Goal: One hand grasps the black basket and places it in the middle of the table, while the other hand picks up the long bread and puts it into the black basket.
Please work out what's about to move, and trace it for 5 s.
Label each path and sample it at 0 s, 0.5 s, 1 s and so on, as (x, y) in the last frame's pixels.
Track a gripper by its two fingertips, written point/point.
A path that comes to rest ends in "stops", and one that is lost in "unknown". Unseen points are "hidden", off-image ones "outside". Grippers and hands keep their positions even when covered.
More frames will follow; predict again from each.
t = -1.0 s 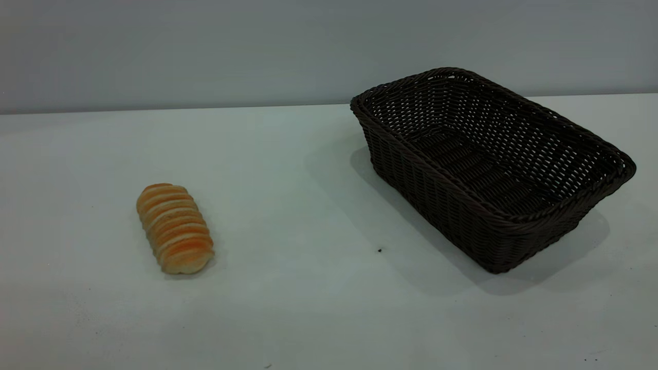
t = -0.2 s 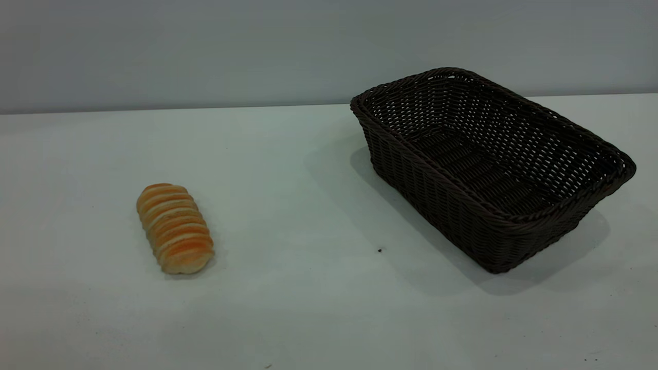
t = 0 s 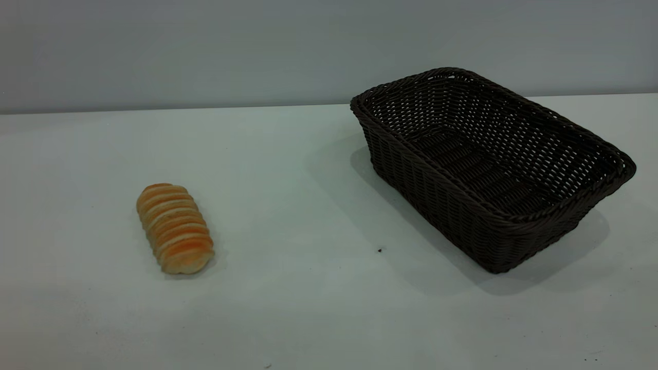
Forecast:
black wicker basket: (489, 170) (489, 170) (489, 170) (489, 170) (489, 170) (489, 170) (435, 169) (391, 178) (390, 184) stops
left gripper: outside outside outside outside outside outside outside outside (57, 123)/(0, 121) (138, 193)/(90, 194) (164, 213)/(129, 211)
right gripper: outside outside outside outside (569, 177)/(617, 215) (557, 195)/(580, 240) (531, 201)/(559, 209) (491, 185)/(512, 184) (498, 148)/(530, 144) outside outside

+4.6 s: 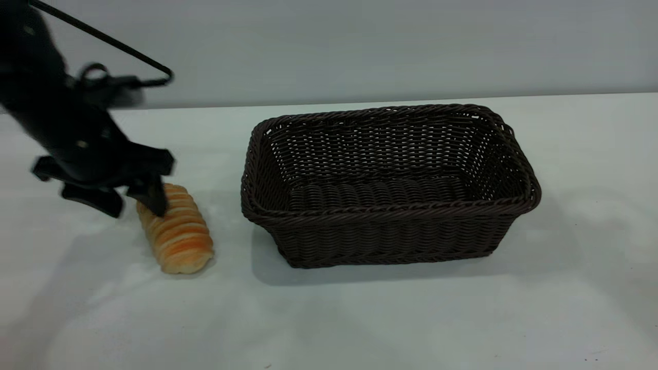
long ridged bread: (175, 228) (174, 220) (167, 161) (270, 124) (339, 162) (354, 190) stops
left gripper: (162, 215)/(117, 216) (165, 212)/(134, 209) (159, 156)/(140, 152) (263, 120)/(246, 115) (336, 125)/(319, 119) (353, 107)/(337, 99) outside outside outside outside outside

